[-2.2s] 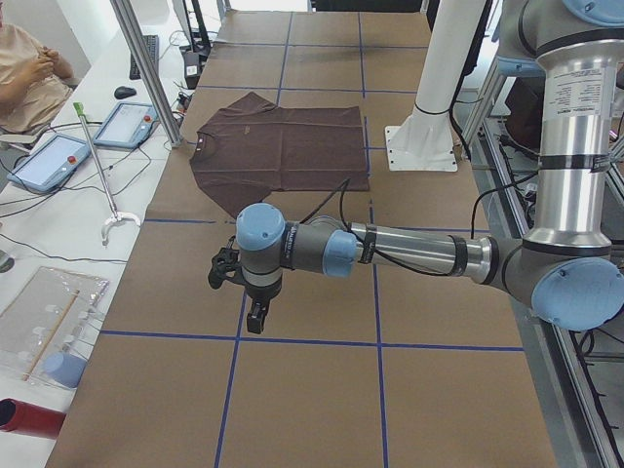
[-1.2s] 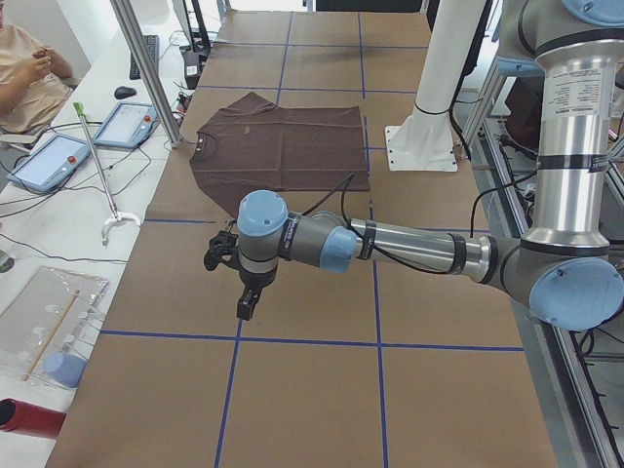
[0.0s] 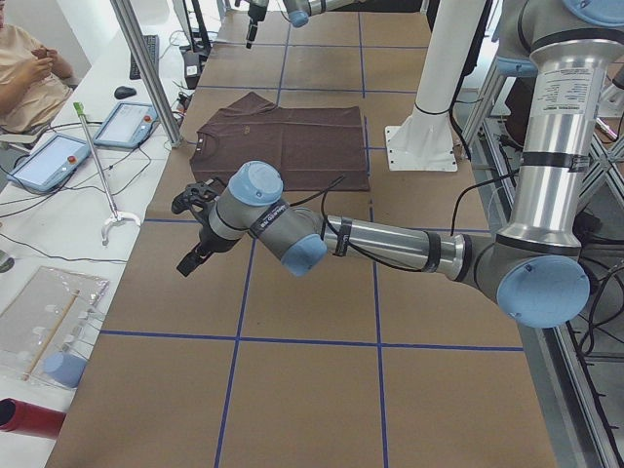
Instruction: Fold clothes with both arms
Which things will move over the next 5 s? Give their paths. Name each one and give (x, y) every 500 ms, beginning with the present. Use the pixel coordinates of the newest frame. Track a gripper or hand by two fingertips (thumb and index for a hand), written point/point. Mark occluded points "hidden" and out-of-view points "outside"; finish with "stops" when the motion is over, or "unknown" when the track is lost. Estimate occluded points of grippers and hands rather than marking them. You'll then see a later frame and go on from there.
human hand on the left: (46, 58)/(54, 61) (50, 58)/(58, 63) (54, 58)/(63, 65) (57, 59)/(66, 68) (57, 65)/(66, 73) (54, 65)/(63, 72) (55, 65)/(63, 72) (55, 66)/(63, 71) (52, 64)/(60, 69) (52, 65)/(60, 70) (56, 68)/(65, 74)
human hand on the right: (43, 49)/(33, 53) (48, 53)/(39, 57) (53, 57)/(45, 62) (56, 60)/(49, 64) (52, 56)/(44, 60) (50, 55)/(41, 59) (50, 56)/(41, 60) (51, 57)/(42, 61) (51, 57)/(42, 61) (53, 59)/(44, 63) (57, 62)/(49, 67)
robot's right gripper: (250, 47)/(249, 40) (243, 78)/(246, 72) (248, 92)/(250, 86) (250, 96)/(252, 90) (250, 97)/(252, 91) (250, 98)/(252, 92) (249, 98)/(251, 94) (247, 97)/(247, 96) (243, 105)/(243, 105) (246, 116)/(246, 116) (245, 119)/(245, 119)

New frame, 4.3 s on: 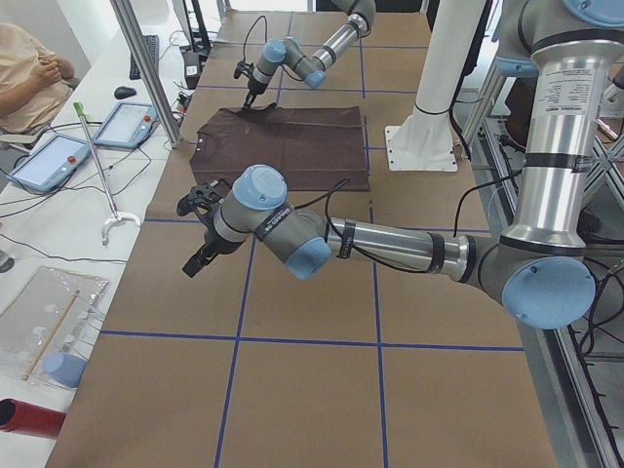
human hand on the left: (51, 63)/(59, 68) (55, 67)/(63, 72) (58, 70)/(67, 77) (62, 74)/(71, 80) (63, 77)/(72, 83) (65, 81)/(74, 85) stops
human hand on the right: (51, 58)/(42, 61) (55, 61)/(47, 65) (59, 64)/(52, 69) (63, 67)/(57, 73) (65, 71)/(60, 77) (67, 74)/(64, 81) stops
robot's left gripper: (191, 272)/(217, 249) (191, 272)/(217, 249) (192, 273)/(218, 250) (191, 269)/(217, 246) (202, 246)/(224, 223) (221, 218)/(228, 196) (230, 207)/(231, 195) (230, 211)/(231, 201) (232, 216)/(233, 206) stops
robot's right gripper: (245, 113)/(245, 113) (246, 118)/(246, 118) (244, 119)/(244, 119) (236, 115)/(240, 107) (235, 75)/(238, 64) (248, 38)/(247, 29) (251, 31)/(250, 23) stops

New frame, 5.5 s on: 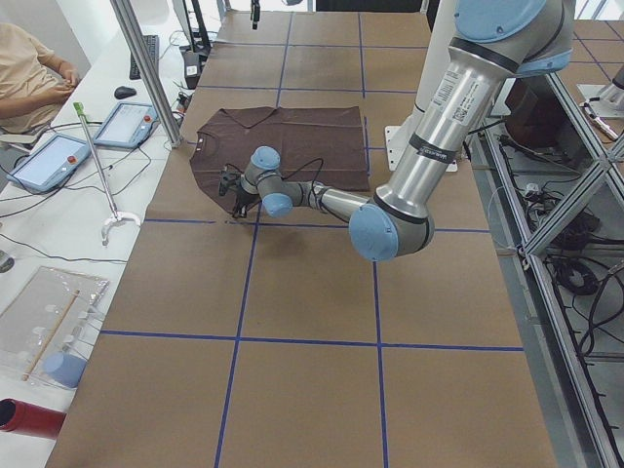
human hand on the left: (66, 84)/(75, 87) (66, 84)/(75, 87) (66, 84)/(75, 87) (66, 85)/(75, 87) (62, 81)/(71, 84) (51, 71)/(60, 74) (41, 62)/(50, 64) (34, 56)/(43, 58) stops
human hand on the right: (70, 77)/(67, 84) (70, 77)/(67, 84) (70, 77)/(67, 84) (71, 78)/(68, 85) (67, 76)/(63, 83) (58, 70)/(52, 78) (48, 64)/(40, 73) (42, 60)/(32, 70) stops
robot's left gripper: (235, 218)/(236, 210) (234, 207)/(234, 206) (233, 178)/(233, 178) (240, 167)/(240, 166) (242, 165)/(242, 165) (242, 168)/(242, 162) (250, 165)/(254, 147) (290, 160)/(294, 139) (341, 169)/(340, 148) (363, 181)/(360, 169) (362, 188)/(359, 176)
robot's right gripper: (254, 32)/(253, 24) (254, 32)/(253, 24) (254, 32)/(253, 24) (254, 32)/(253, 24) (254, 32)/(253, 24) (254, 33)/(253, 25) (263, 50)/(265, 43) (303, 75)/(306, 67) (340, 90)/(343, 83) (347, 93)/(350, 86) (347, 93)/(350, 86)

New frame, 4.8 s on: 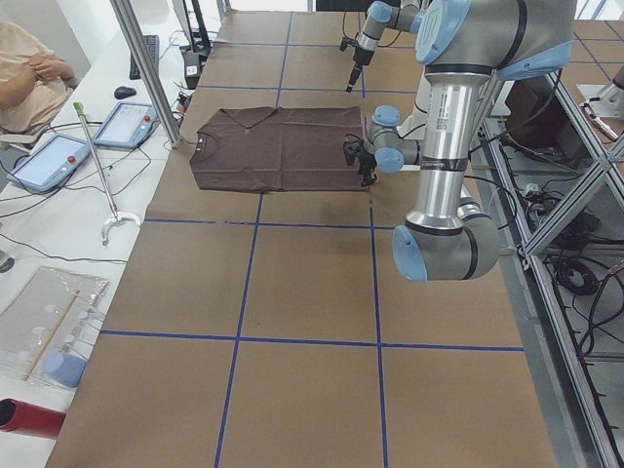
human hand on the left: (35, 58)/(45, 59) (37, 59)/(47, 61) (40, 60)/(50, 63) (44, 63)/(54, 67) (51, 69)/(61, 73) (57, 75)/(67, 80) stops
human hand on the right: (43, 60)/(33, 68) (45, 61)/(35, 68) (47, 61)/(37, 68) (50, 63)/(41, 69) (56, 66)/(48, 72) (61, 68)/(55, 74) (65, 72)/(61, 78) (67, 74)/(64, 81) stops
robot's right gripper: (347, 93)/(350, 86) (347, 93)/(350, 86) (347, 93)/(350, 86) (347, 93)/(350, 86) (347, 93)/(350, 86) (347, 93)/(350, 86) (347, 93)/(350, 86) (347, 93)/(350, 86) (346, 94)/(349, 87) (345, 102)/(348, 95) (348, 110)/(351, 103)

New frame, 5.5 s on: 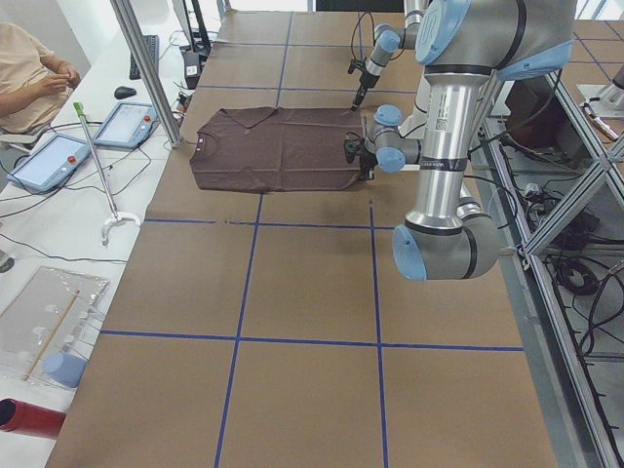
dark brown T-shirt: (280, 150) (280, 150) (280, 150) (287, 149) (301, 146) (302, 147) (293, 149) (284, 152) (281, 152) stops
human hand on the left: (61, 75)/(71, 80) (60, 76)/(69, 81) (58, 77)/(67, 82) (57, 76)/(66, 82) (57, 74)/(66, 81) (56, 73)/(65, 80) (55, 73)/(64, 79) (54, 72)/(63, 78) (53, 71)/(61, 77) stops
human hand on the right: (69, 74)/(66, 82) (69, 74)/(66, 82) (69, 75)/(66, 83) (68, 73)/(64, 81) (65, 70)/(60, 76) (64, 68)/(58, 74) (63, 67)/(57, 73) (62, 66)/(56, 72) (60, 65)/(53, 70) (57, 62)/(50, 67) (55, 60)/(47, 64)
robot's left gripper: (360, 180)/(360, 179) (359, 180)/(359, 179) (359, 180)/(359, 179) (360, 176)/(360, 176) (380, 143)/(379, 143) (374, 134)/(374, 133) (315, 139)/(315, 139) (272, 162)/(272, 161) (252, 175)/(253, 175) (247, 183)/(247, 183) (247, 185)/(247, 183)
robot's right gripper: (352, 112)/(354, 106) (354, 114)/(356, 107) (355, 112)/(355, 110) (355, 108)/(355, 108) (367, 82)/(367, 82) (366, 69)/(366, 69) (322, 73)/(322, 73) (285, 86)/(285, 85) (263, 103)/(263, 103) (259, 108)/(259, 107) (258, 108)/(260, 106)

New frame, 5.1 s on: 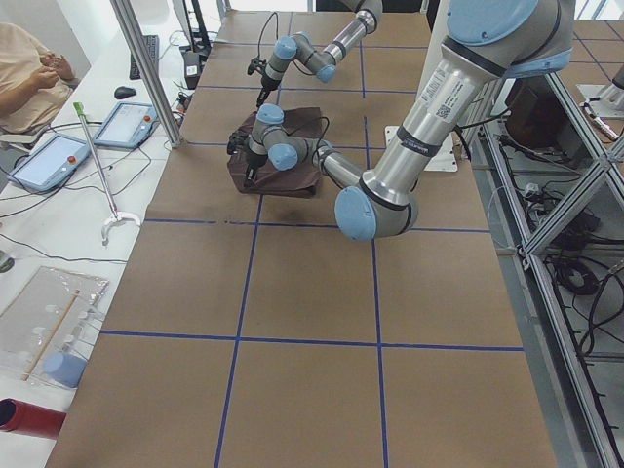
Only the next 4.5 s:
dark brown T-shirt: (277, 153) (277, 153) (277, 153) (277, 153) (277, 153) (277, 153) (271, 159) (259, 172) (249, 182) (247, 183)
human hand on the right: (55, 59)/(46, 63) (56, 61)/(48, 65) (57, 63)/(49, 67) (58, 64)/(50, 68) (58, 64)/(50, 68) (58, 62)/(50, 67) (59, 62)/(51, 67) (61, 63)/(55, 68) (62, 64)/(57, 70) (60, 67)/(55, 74)
robot's left gripper: (247, 187)/(249, 181) (270, 194)/(277, 176) (303, 194)/(306, 176) (310, 193)/(311, 184) (313, 193)/(314, 185) (316, 191)/(316, 190) (299, 197)/(299, 197) (223, 226)/(223, 225) (188, 213)/(188, 213) (186, 215)/(196, 201)
robot's right gripper: (258, 108)/(260, 104) (257, 100)/(261, 89) (258, 99)/(262, 88) (258, 99)/(262, 88) (258, 99)/(262, 88) (258, 99)/(262, 88) (258, 99)/(262, 88) (258, 100)/(262, 88) (258, 102)/(263, 91) (253, 122)/(260, 112)

